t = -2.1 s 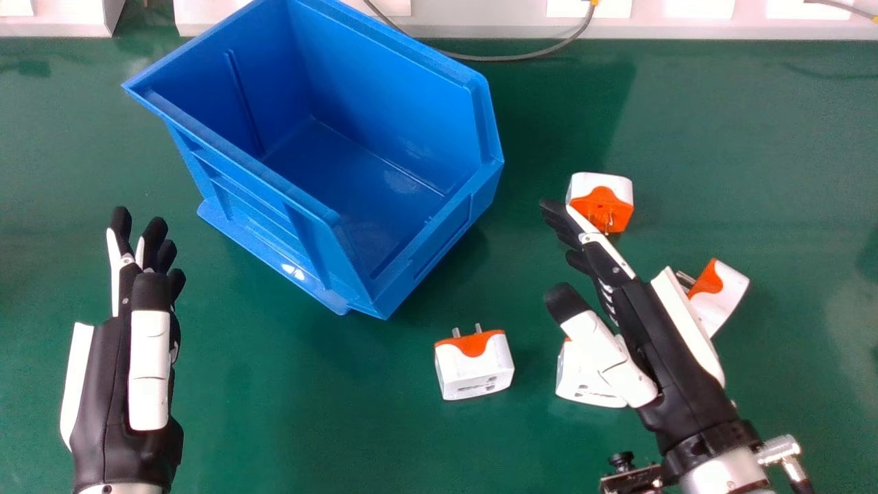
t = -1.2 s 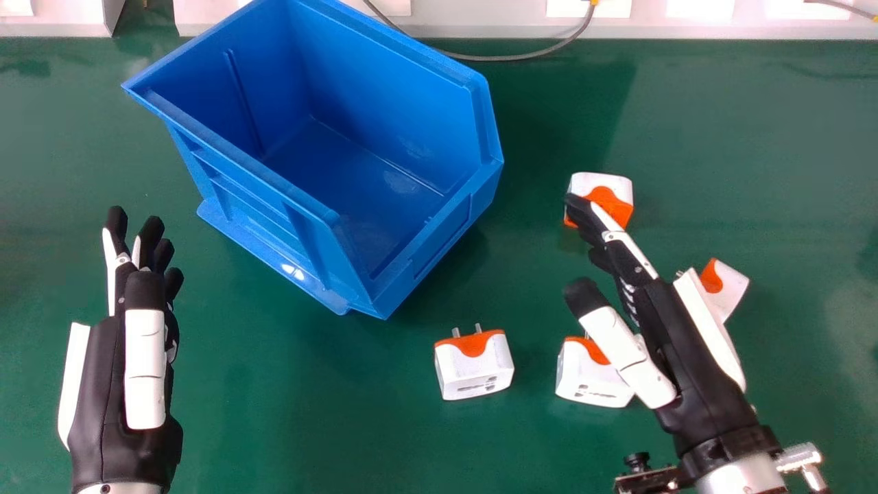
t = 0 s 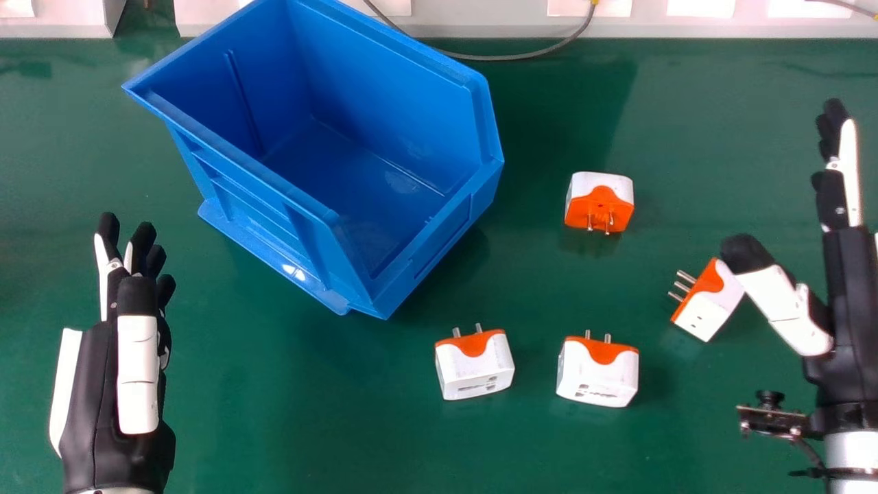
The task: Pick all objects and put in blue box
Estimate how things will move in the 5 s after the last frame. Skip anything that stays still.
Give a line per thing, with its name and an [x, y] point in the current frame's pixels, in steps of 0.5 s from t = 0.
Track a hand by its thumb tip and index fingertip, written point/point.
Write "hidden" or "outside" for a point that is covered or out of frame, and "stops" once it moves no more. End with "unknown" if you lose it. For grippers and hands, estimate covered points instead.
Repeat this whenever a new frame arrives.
white and orange plug adapter: [709, 299] [709, 299] [709, 299] [709, 299] [711, 298] [715, 295] [711, 293] [705, 289] [698, 281] [691, 275] [683, 279]
left robot hand: [137, 284]/[108, 218] [136, 285]/[107, 219] [137, 286]/[108, 222] [135, 287]/[105, 222] [126, 287]/[97, 220] [124, 282]/[95, 216] [123, 279]/[93, 211] [125, 279]/[96, 212] [125, 280]/[97, 214] [125, 280]/[97, 213] [126, 272]/[97, 204]
right robot hand: [733, 247]/[834, 107] [725, 262]/[814, 136] [718, 280]/[806, 165] [696, 305]/[789, 203] [685, 319]/[776, 224] [696, 330]/[780, 231] [690, 343]/[760, 241] [685, 340]/[742, 243] [685, 331]/[727, 241] [686, 324]/[712, 240] [690, 327]/[699, 237]

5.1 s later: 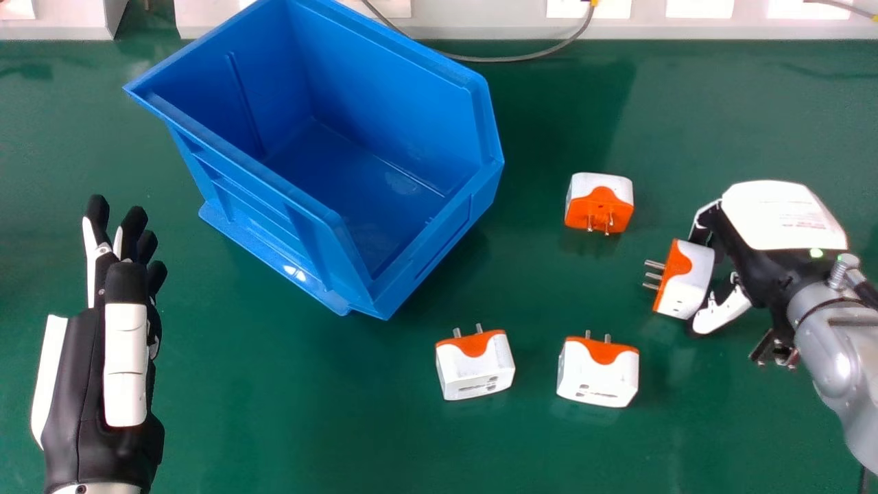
white and orange plug adapter: [682, 280] [709, 303] [674, 242] [545, 169] [447, 141] [371, 133] [359, 153] [364, 168] [364, 174] stops
left robot hand: [126, 270]/[97, 202] [128, 272]/[99, 207] [130, 271]/[99, 207] [130, 278]/[97, 214] [129, 285]/[93, 220] [128, 290]/[89, 225] [125, 290]/[84, 224] [128, 290]/[85, 225] [135, 279]/[92, 215] [143, 270]/[101, 205] [151, 264]/[111, 199]
right robot hand: [691, 328]/[697, 236] [715, 355]/[728, 258] [673, 302]/[693, 192] [551, 231]/[559, 117] [464, 198]/[459, 89] [400, 185]/[383, 84] [391, 195]/[367, 104] [384, 200]/[364, 115] [362, 189]/[341, 69] [376, 184]/[364, 20] [456, 209]/[482, 37]

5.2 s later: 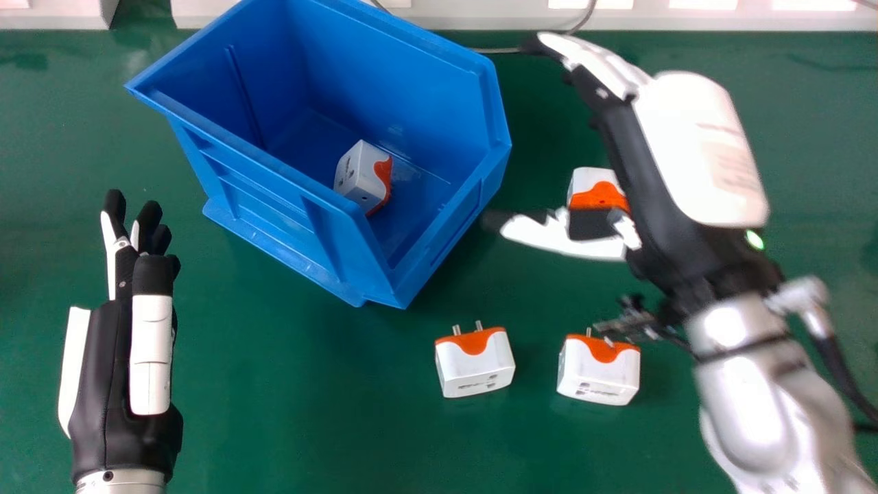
white and orange plug adapter: [598, 370] [598, 370] [598, 370] [598, 370] [595, 368] [592, 364] [602, 367] [622, 371] [610, 286] [547, 165] [475, 140]
left robot hand: [154, 262]/[115, 196] [156, 260]/[117, 193] [154, 258]/[115, 191] [149, 257]/[109, 190] [148, 256]/[108, 187] [149, 255]/[109, 185] [150, 251]/[110, 181] [152, 249]/[112, 179] [150, 249]/[110, 179] [148, 255]/[108, 185] [144, 264]/[102, 193]
right robot hand: [488, 220]/[530, 44] [536, 328]/[564, 169] [568, 406]/[589, 264] [578, 424]/[597, 291] [579, 417]/[595, 285] [575, 409]/[581, 299] [577, 407]/[578, 328] [585, 409]/[594, 335] [569, 329]/[579, 246] [504, 213]/[513, 122] [442, 184]/[445, 100]

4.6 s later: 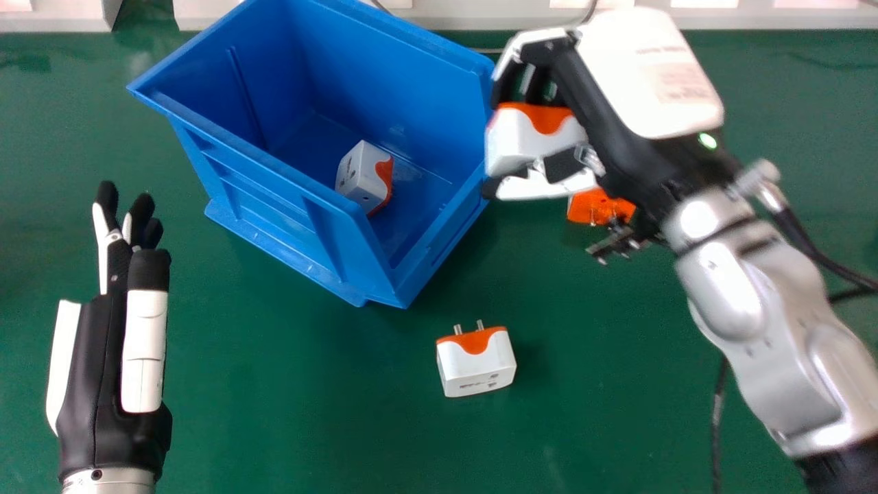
white and orange plug adapter: [364, 177] [364, 177] [364, 177] [364, 177] [378, 168] stops
white and orange plug adapter: [532, 140] [461, 140] [389, 140] [366, 147] [323, 156] [314, 158] stops
left robot hand: [148, 257]/[107, 187] [143, 265]/[100, 195] [137, 274]/[93, 203] [136, 277]/[91, 210] [142, 271]/[96, 204] [147, 268]/[101, 200] [153, 265]/[106, 197] [154, 262]/[106, 193] [155, 259]/[106, 189] [151, 258]/[105, 187] [144, 256]/[102, 185]
right robot hand: [488, 189]/[498, 96] [430, 183]/[432, 101] [371, 177]/[366, 106] [359, 182]/[346, 114] [342, 173]/[327, 36] [387, 218]/[386, 66] [446, 276]/[463, 122] [461, 363]/[469, 225] [461, 419]/[459, 299] [465, 416]/[453, 308] [477, 412]/[455, 311]

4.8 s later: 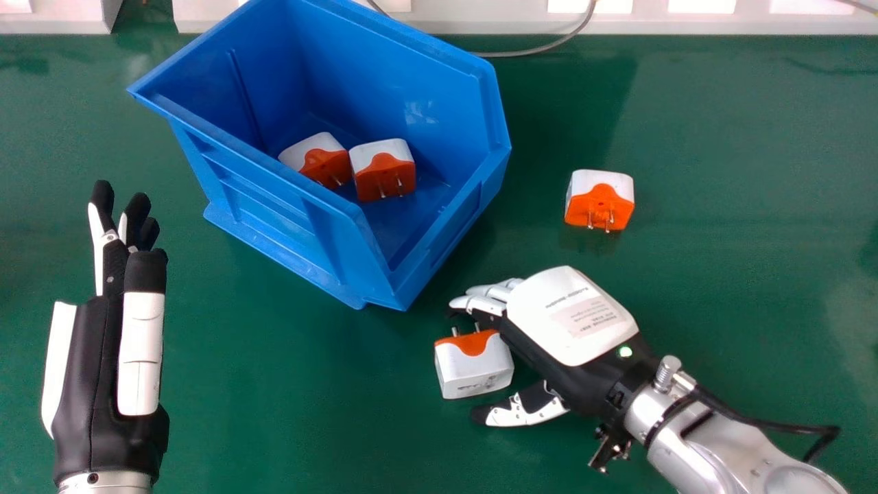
white and orange plug adapter: [475, 364] [485, 361] [503, 343] [538, 240] [460, 141] [382, 87] [371, 130] [360, 174] [351, 209] stops
right robot hand: [476, 414]/[451, 309] [479, 408]/[461, 315] [489, 388]/[477, 303] [517, 293]/[512, 198] [445, 194]/[434, 97] [376, 129]/[358, 36] [371, 125]/[355, 38] [365, 120]/[353, 41] [383, 125]/[380, 47] [493, 169]/[524, 66] [604, 213]/[668, 86]

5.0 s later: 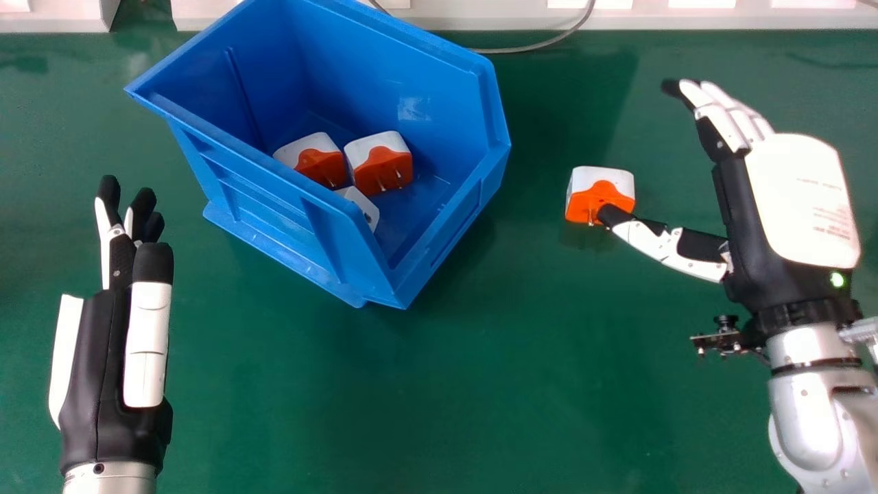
white and orange plug adapter: [601, 199] [601, 199] [601, 199] [601, 199] [602, 197] [603, 196] [597, 202] [575, 215] [553, 228] [489, 203] [373, 133]
left robot hand: [155, 251]/[110, 181] [151, 256]/[107, 185] [147, 260]/[104, 188] [143, 265]/[101, 192] [134, 270]/[92, 196] [125, 275]/[80, 200] [120, 275]/[69, 202] [128, 272]/[78, 199] [136, 268]/[88, 196] [143, 268]/[94, 196] [147, 274]/[96, 202]
right robot hand: [604, 213]/[668, 86] [604, 220]/[651, 104] [605, 226]/[634, 121] [605, 233]/[617, 139] [600, 241]/[611, 152] [596, 245]/[604, 164] [591, 239]/[590, 168] [567, 262]/[564, 177] [543, 285]/[538, 185] [480, 269]/[467, 157] [373, 201]/[343, 86]

